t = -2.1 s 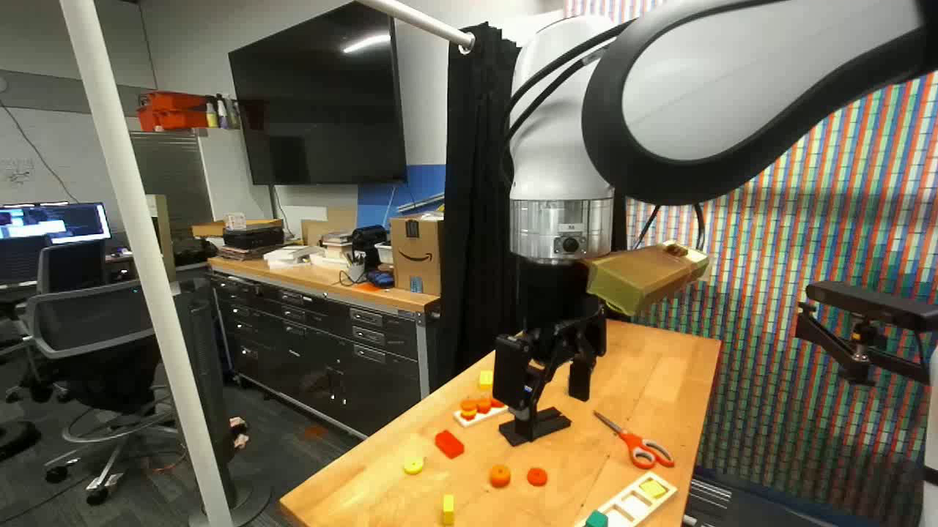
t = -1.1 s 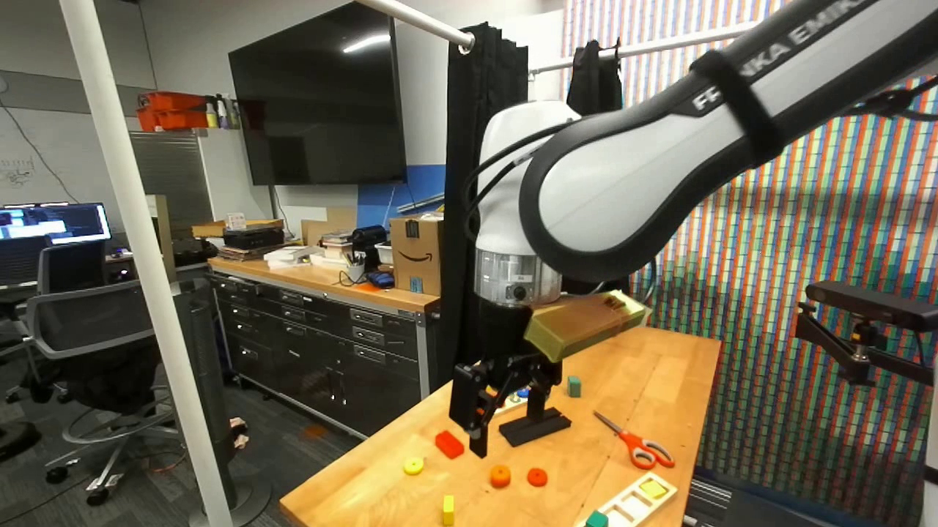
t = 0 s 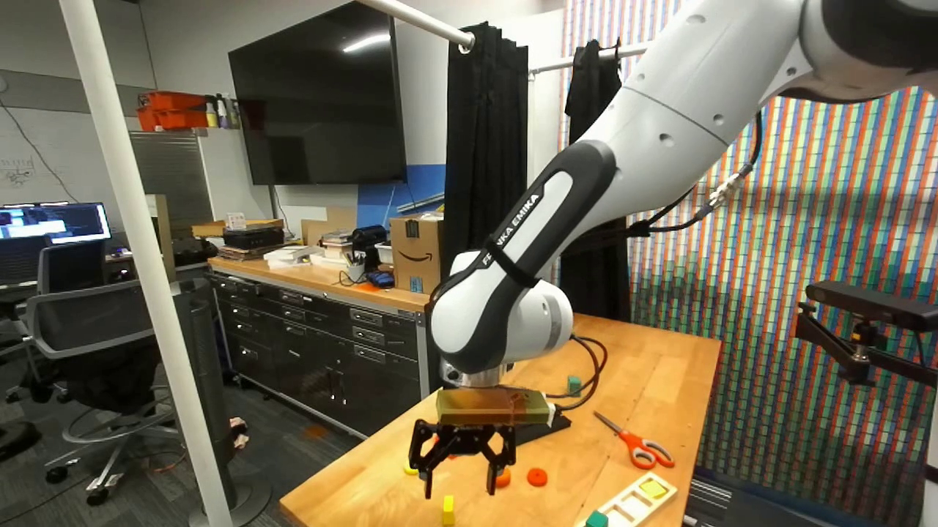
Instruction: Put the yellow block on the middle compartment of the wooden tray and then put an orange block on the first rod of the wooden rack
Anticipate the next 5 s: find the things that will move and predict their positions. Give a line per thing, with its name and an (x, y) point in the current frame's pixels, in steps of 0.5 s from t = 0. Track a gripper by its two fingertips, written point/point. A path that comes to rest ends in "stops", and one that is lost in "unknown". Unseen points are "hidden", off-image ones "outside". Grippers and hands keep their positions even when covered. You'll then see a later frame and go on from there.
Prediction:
yellow rectangular block: (448, 509) (448, 509) (448, 509) (448, 509) (450, 510) (452, 511) (459, 504) (470, 491) (516, 460) (563, 462) (584, 467)
gripper: (488, 490)/(430, 495) (480, 508)/(424, 511) (486, 497)/(433, 499) (479, 496)/(429, 501) (473, 499)/(424, 505) (467, 505)/(441, 509) (460, 507)/(450, 509) (473, 494)/(462, 497) (518, 450)/(507, 454) (562, 452)/(552, 457) (585, 466)/(577, 471)

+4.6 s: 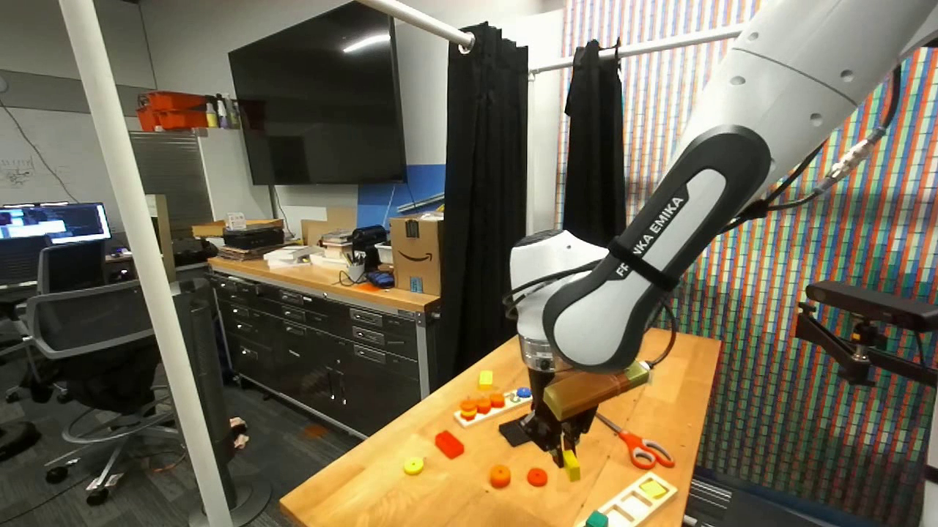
yellow rectangular block: (572, 464) (588, 468) (599, 476) (606, 488) (610, 498) (614, 507) (617, 514) (615, 512) (611, 506) (614, 509) (617, 512)
gripper: (567, 456)/(558, 460) (587, 465)/(579, 470) (590, 468)/(583, 474) (596, 481)/(591, 488) (600, 492)/(595, 498) (604, 506)/(598, 512) (606, 508)/(601, 513) (606, 506)/(601, 511) (601, 499)/(596, 504) (603, 498)/(597, 504) (612, 490)/(591, 506)

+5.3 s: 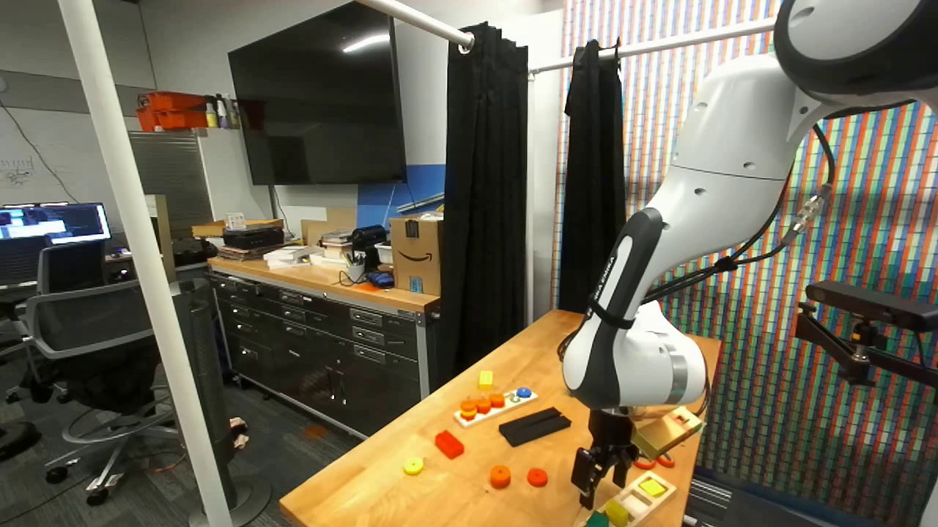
red-orange ring block: (536, 476) (536, 476) (536, 476) (536, 476) (536, 476) (536, 476) (537, 476) (537, 474) (530, 465) (515, 445) (502, 426)
gripper: (616, 485)/(587, 505) (601, 472)/(570, 491) (579, 459)/(549, 482) (561, 440)/(536, 466) (545, 448)/(526, 476) (547, 459)/(531, 486) (545, 461)/(530, 488) (539, 467)/(531, 480) (532, 467)/(525, 479) (514, 445)/(504, 456) (506, 421)/(492, 431)

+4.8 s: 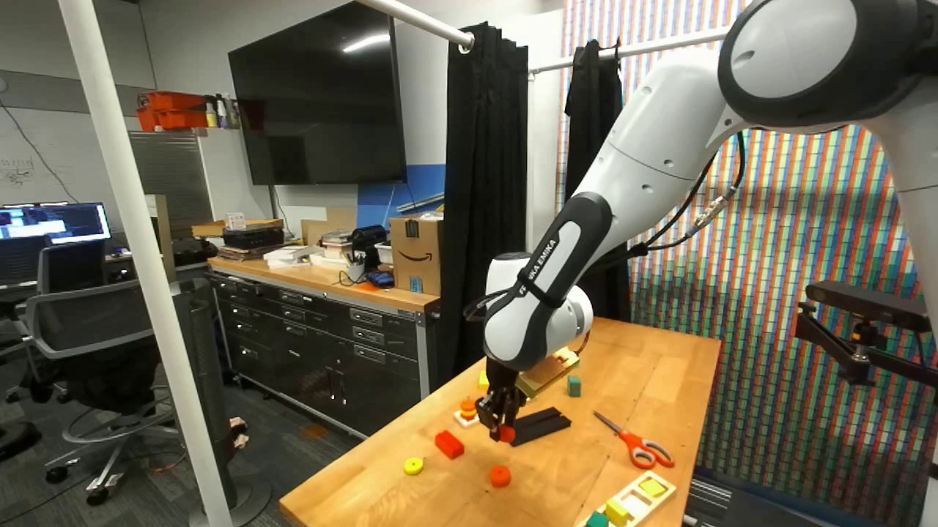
red-orange ring block: (506, 433) (496, 414) (485, 400) (474, 392) (468, 391) (467, 393) (467, 394) stops
gripper: (508, 428)/(496, 438) (501, 412)/(486, 420) (490, 394)/(474, 400) (481, 390)/(465, 396) (473, 385)/(458, 391) (475, 390)/(460, 396) (475, 389)/(460, 395) (475, 390)/(460, 396) (483, 387)/(455, 398) (475, 374)/(441, 387) (479, 353)/(442, 368)

